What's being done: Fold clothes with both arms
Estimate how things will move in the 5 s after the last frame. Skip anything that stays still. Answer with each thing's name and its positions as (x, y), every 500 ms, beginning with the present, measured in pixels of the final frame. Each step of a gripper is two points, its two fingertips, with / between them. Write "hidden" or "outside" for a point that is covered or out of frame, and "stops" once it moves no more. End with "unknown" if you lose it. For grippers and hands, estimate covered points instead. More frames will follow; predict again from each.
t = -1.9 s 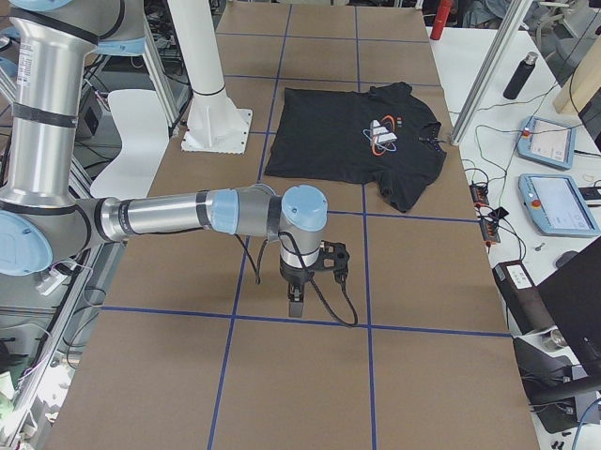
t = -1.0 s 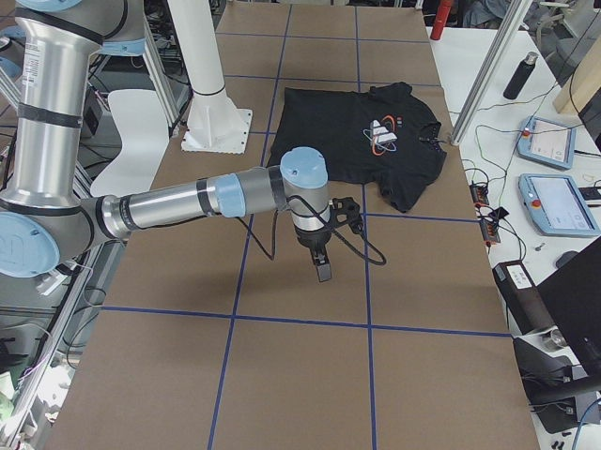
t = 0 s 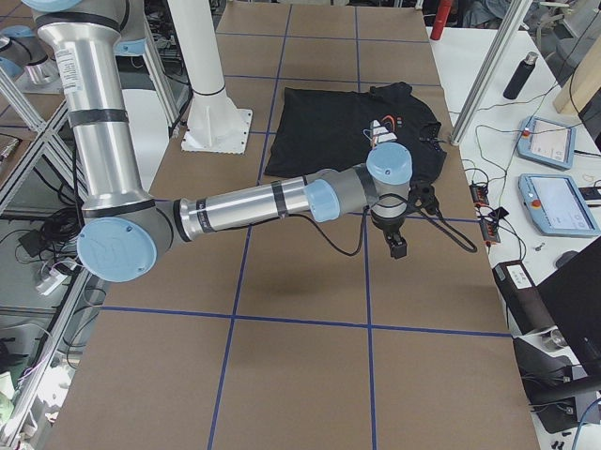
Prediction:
robot's left gripper: outside (395, 4)/(387, 11) (404, 31)/(398, 38) (406, 40)/(401, 47) stops
robot's right gripper: (378, 228)/(392, 257) (393, 198)/(404, 223) (402, 184)/(408, 208) (412, 185)/(415, 206) (410, 195)/(412, 215) (407, 201)/(408, 213) (406, 206)/(407, 212) (410, 201)/(410, 201) (420, 174)/(420, 174) (421, 148)/(421, 148) (421, 140)/(421, 140)

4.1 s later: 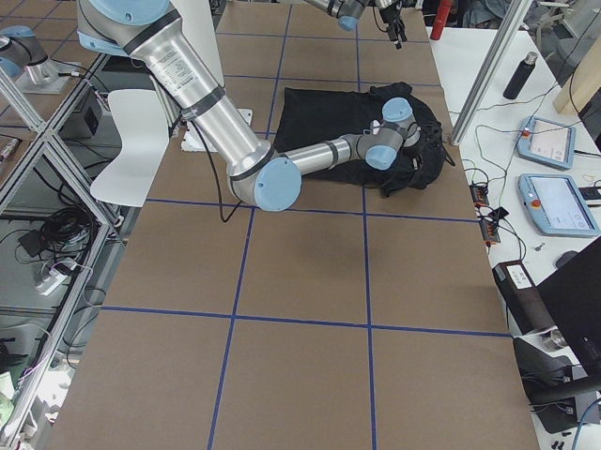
robot's left gripper: (404, 43)/(399, 50) (404, 43)/(399, 50) (404, 43)/(399, 50) (404, 43)/(399, 50) (404, 44)/(399, 51) (408, 49)/(404, 58) (410, 59)/(406, 69) (411, 68)/(408, 80) (407, 75)/(405, 85) (406, 81)/(404, 86) (406, 81)/(404, 86)
robot's right gripper: (421, 166)/(421, 166) (420, 145)/(420, 145) (421, 140)/(421, 140) (417, 142)/(417, 144) (421, 131)/(420, 143) (431, 136)/(432, 155) (409, 165)/(414, 185) (401, 173)/(408, 194) stops

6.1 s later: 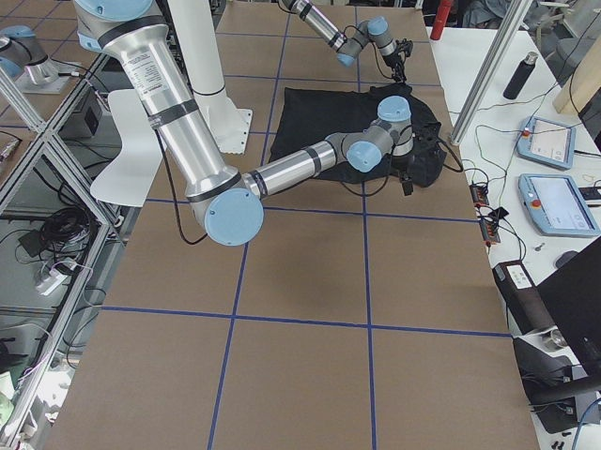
robot's left gripper: (404, 81)/(403, 86) (403, 83)/(403, 86) (403, 84)/(403, 85) (410, 77)/(410, 77) (412, 72)/(412, 73) (401, 96)/(401, 96) (401, 106)/(401, 106) (406, 98)/(407, 103) (393, 77)/(391, 85) (363, 68)/(359, 74) (331, 73)/(326, 79)
robot's right gripper: (402, 173)/(408, 194) (402, 173)/(408, 194) (402, 173)/(408, 193) (402, 172)/(408, 192) (402, 171)/(408, 191) (401, 171)/(407, 191) (401, 171)/(407, 192) (402, 169)/(407, 190) (392, 157)/(394, 179) (350, 152)/(349, 173) (305, 140)/(302, 158)

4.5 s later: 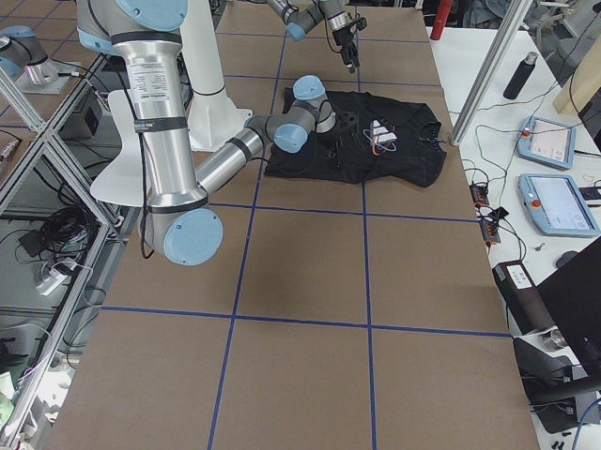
robot's left gripper: (361, 68)/(357, 74) (329, 74)/(324, 79) (309, 78)/(304, 86) (296, 80)/(291, 89) (289, 86)/(285, 93) stops
robot's right gripper: (346, 151)/(345, 172) (303, 139)/(299, 158) (290, 137)/(286, 155) stops

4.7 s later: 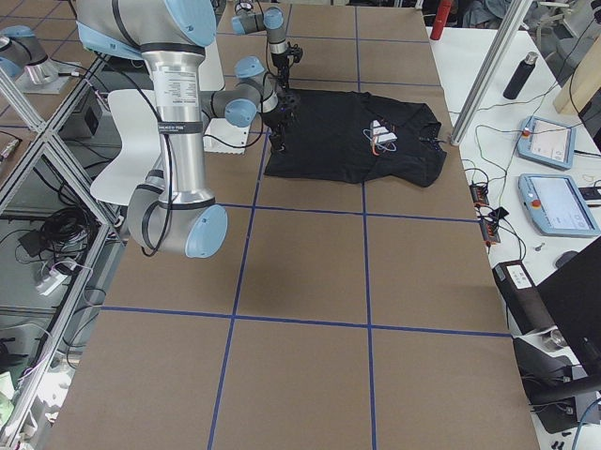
robot's right gripper: (289, 134)/(285, 152) (289, 134)/(285, 153) (288, 136)/(284, 154) (279, 143)/(276, 160) (281, 156)/(278, 173) (282, 159)/(279, 174) (280, 162)/(278, 174) (277, 164)/(275, 176) (268, 162)/(266, 173) stops

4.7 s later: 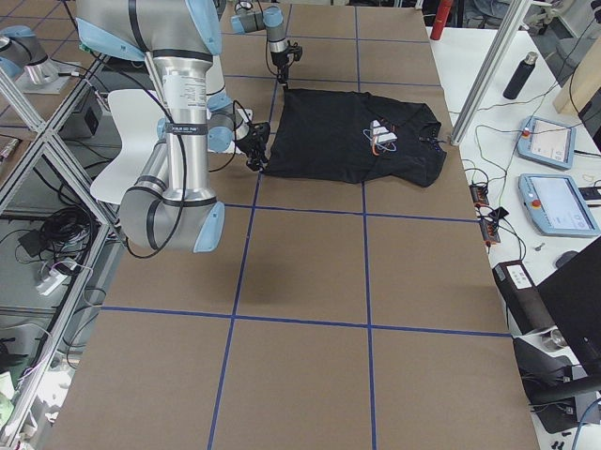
black printed T-shirt: (356, 138) (356, 138) (356, 138) (356, 138) (355, 137) (353, 136) (348, 135) (333, 130) (333, 130) (338, 131) (351, 133)
robot's left gripper: (286, 91)/(286, 91) (286, 90)/(286, 91) (286, 90)/(286, 90) (286, 90)/(286, 90) (286, 90)/(286, 90) (283, 88)/(283, 88) (278, 75)/(278, 75) (273, 61)/(273, 61) (275, 60)/(275, 60) (310, 64)/(310, 64) (350, 55)/(350, 55)
robot's right gripper: (267, 164)/(265, 173) (268, 164)/(266, 174) (268, 166)/(267, 174) (270, 164)/(268, 171) (270, 167)/(270, 167) (272, 162)/(272, 162) (268, 146)/(268, 146) (252, 133)/(252, 133) (255, 121)/(255, 121) (279, 114)/(279, 114) (309, 108)/(309, 108)

